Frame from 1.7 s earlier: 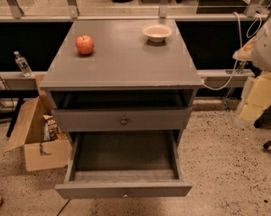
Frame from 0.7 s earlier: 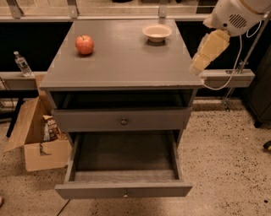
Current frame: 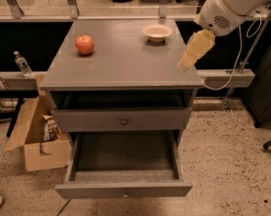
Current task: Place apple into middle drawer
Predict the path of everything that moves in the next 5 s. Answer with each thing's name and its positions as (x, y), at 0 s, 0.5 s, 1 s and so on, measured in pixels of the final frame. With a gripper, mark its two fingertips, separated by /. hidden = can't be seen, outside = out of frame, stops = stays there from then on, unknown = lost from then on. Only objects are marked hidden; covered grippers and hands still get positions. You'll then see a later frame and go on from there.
robot gripper: (181, 69)/(194, 20) (149, 58)/(170, 16) (135, 51)/(158, 14) (128, 47)/(153, 11) (121, 48)/(144, 16) (108, 52)/(130, 25) (97, 53)/(119, 28) (87, 51)/(110, 28) (84, 51)/(106, 29) (75, 50)/(97, 31) (70, 49)/(91, 32)

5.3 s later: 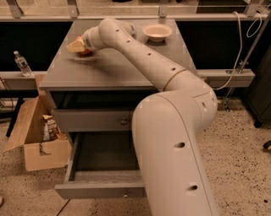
red apple: (85, 45) (83, 44) (91, 42) (97, 40) (96, 38) (94, 41) (95, 47) (98, 58) (104, 70) (109, 87) (115, 111)
robot gripper: (68, 49)/(87, 34) (71, 46)/(87, 36) (80, 44)/(95, 34) (85, 42)/(102, 32) (84, 40)/(101, 29) (82, 43)/(99, 32) (83, 50)/(100, 36) (86, 63)/(103, 45) (91, 76)/(108, 58) (96, 93)/(113, 75) (102, 118)/(118, 99)

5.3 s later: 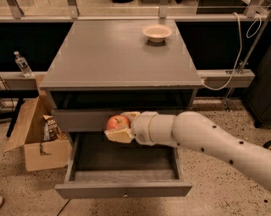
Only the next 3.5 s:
red apple: (119, 127) (123, 141) (124, 144) (124, 147) (125, 151) (123, 154) (123, 158) (124, 161)
robot gripper: (105, 134)/(122, 115) (111, 147)/(127, 130) (112, 150)/(127, 133) (114, 153)/(128, 138) (115, 156)/(129, 142) (114, 158)/(128, 146) (109, 164)/(127, 146) (106, 169)/(127, 145)

